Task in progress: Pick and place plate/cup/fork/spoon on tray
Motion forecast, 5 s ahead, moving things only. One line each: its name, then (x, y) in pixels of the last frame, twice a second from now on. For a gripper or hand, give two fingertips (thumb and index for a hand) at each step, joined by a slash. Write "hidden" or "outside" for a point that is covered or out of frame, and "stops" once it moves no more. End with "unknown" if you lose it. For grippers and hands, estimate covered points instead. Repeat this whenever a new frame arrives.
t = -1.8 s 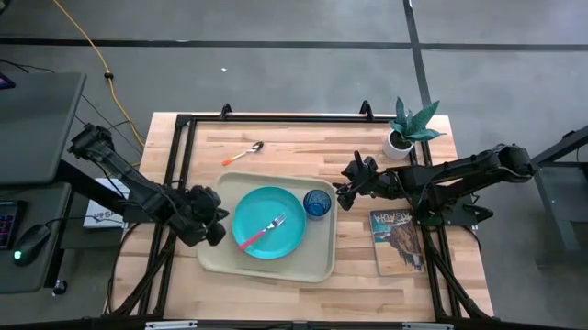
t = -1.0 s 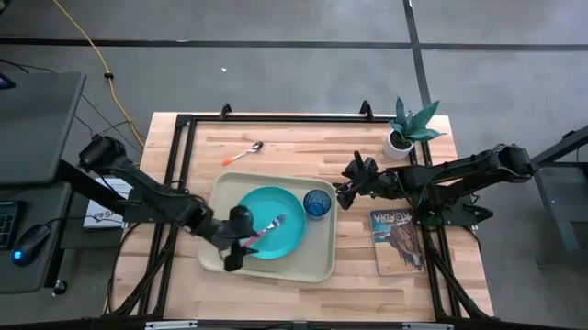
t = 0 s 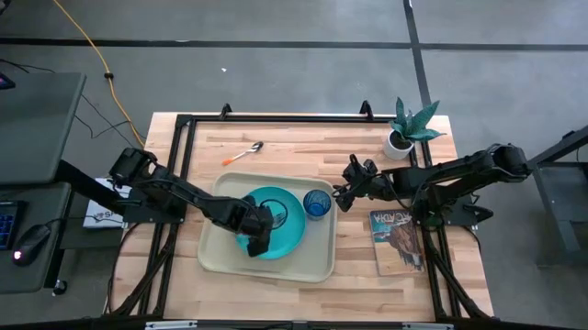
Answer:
pink-handled fork: (263, 232) (268, 228) (273, 224) (277, 221) (277, 219) (276, 218) (272, 214) (257, 206) (220, 214) (223, 210) (230, 214)
robot's left gripper: (262, 221)/(265, 234) (259, 220)/(261, 227) (263, 221)/(263, 221) (279, 216)/(280, 224) (279, 213)/(280, 225) (279, 213)/(279, 220) (280, 216)/(280, 216) (264, 206)/(264, 206) (224, 211)/(224, 211) (225, 209)/(225, 209) (234, 213)/(234, 213)

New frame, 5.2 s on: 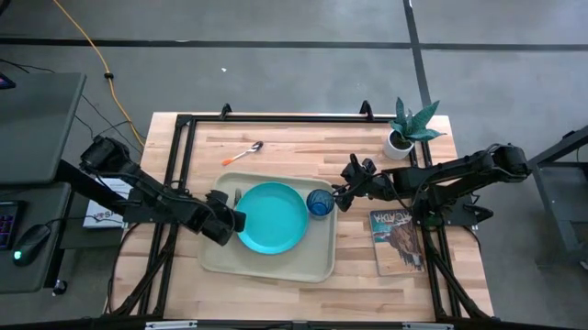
orange-handled spoon: (243, 153) (243, 153) (243, 153) (243, 153) (243, 153) (243, 153) (243, 153) (241, 151) (235, 145) (218, 192) (218, 218)
robot's left gripper: (233, 213)/(235, 213) (223, 203)/(228, 205) (237, 169)/(242, 172) (244, 149)/(246, 154) (249, 145)/(250, 151) (248, 147)/(248, 153) (246, 146)/(247, 152) (244, 148)/(245, 149) (240, 133)/(240, 133) (221, 193)/(221, 193) (221, 211)/(221, 211)

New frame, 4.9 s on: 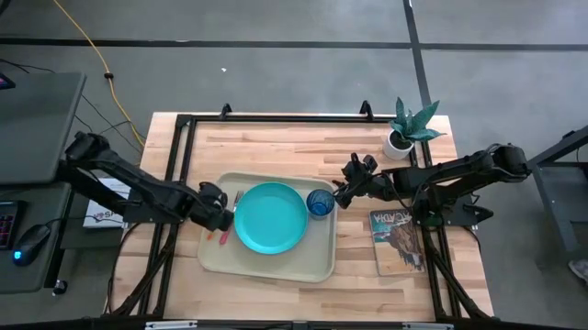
robot's left gripper: (221, 211)/(221, 211) (224, 216)/(225, 216) (225, 209)/(229, 213) (228, 176)/(236, 183) (242, 164)/(245, 176) (229, 170)/(229, 182) (221, 166)/(221, 179) (223, 170)/(222, 183) (229, 178)/(229, 189) (225, 186)/(225, 186) (228, 191)/(228, 191)
robot's right gripper: (333, 181)/(341, 171) (333, 181)/(341, 172) (333, 181)/(340, 172) (332, 181)/(340, 172) (324, 182)/(331, 172) (324, 179)/(331, 169) (340, 173)/(346, 163) (356, 169)/(359, 162) (360, 164)/(360, 164) (359, 167)/(359, 167) (356, 179)/(356, 179)

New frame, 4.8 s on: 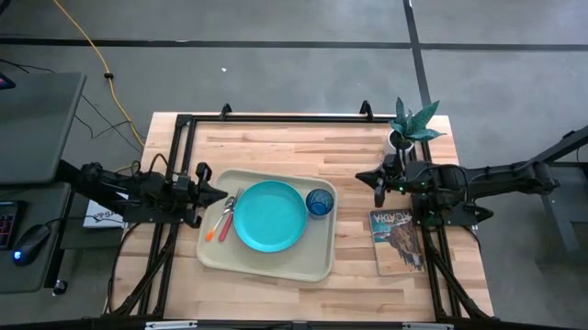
human hand: outside outside outside outside outside outside outside (2, 265)/(14, 258) (5, 257)/(21, 246) (9, 250)/(27, 235) (10, 247)/(30, 230)
robot's right gripper: (357, 175)/(357, 175) (367, 179)/(367, 179) (371, 185)/(371, 185) (369, 191)/(369, 191) stops

